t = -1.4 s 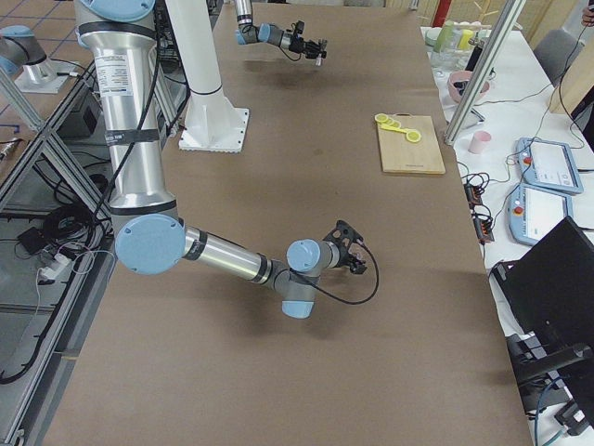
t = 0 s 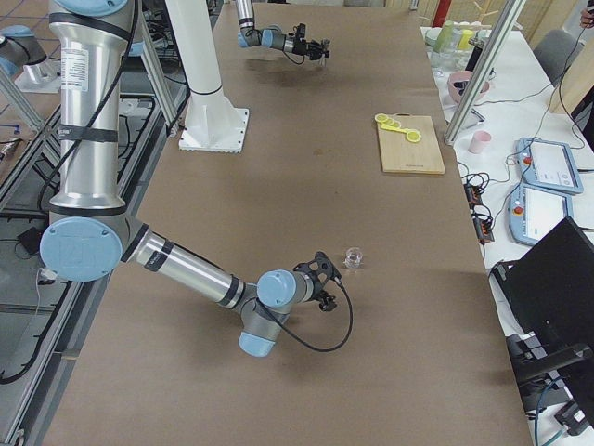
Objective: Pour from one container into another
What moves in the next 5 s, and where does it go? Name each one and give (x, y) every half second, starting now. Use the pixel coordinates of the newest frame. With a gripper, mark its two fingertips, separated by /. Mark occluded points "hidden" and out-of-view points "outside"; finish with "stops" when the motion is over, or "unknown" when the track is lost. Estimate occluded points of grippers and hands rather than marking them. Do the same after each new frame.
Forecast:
robot's left gripper: (331, 56)/(331, 58) (331, 58)/(331, 61) (330, 60)/(330, 62) (330, 60)/(330, 62) (330, 60)/(330, 63) (330, 59)/(330, 64) (328, 57)/(328, 66) (328, 55)/(327, 65) (327, 49)/(327, 59) (326, 38)/(325, 48) (327, 31)/(324, 41)
robot's right gripper: (316, 275)/(333, 298) (302, 304)/(312, 333) (301, 322)/(308, 353) (304, 327)/(307, 359) (318, 325)/(318, 357) (334, 305)/(332, 338) (317, 289)/(315, 321) (311, 295)/(307, 326) (311, 302)/(307, 333) (316, 297)/(313, 328) (317, 293)/(314, 324)

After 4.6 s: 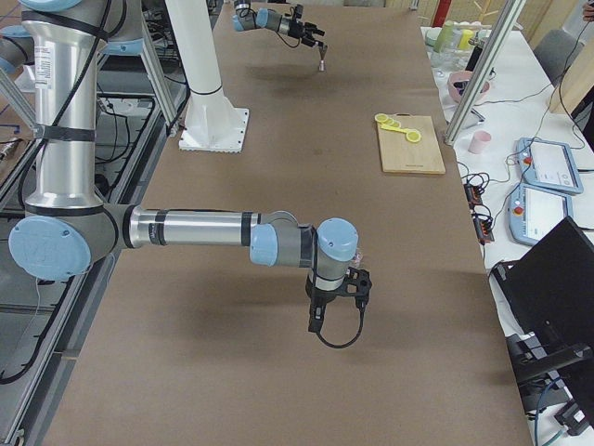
robot's left gripper: (326, 37)/(325, 47) (328, 30)/(325, 40) (334, 29)/(328, 38) (341, 33)/(333, 42) (348, 38)/(339, 46) (356, 34)/(347, 43) (357, 26)/(347, 35) (353, 22)/(345, 30) (346, 12)/(340, 20) (336, 5)/(331, 12) (329, 0)/(327, 6)

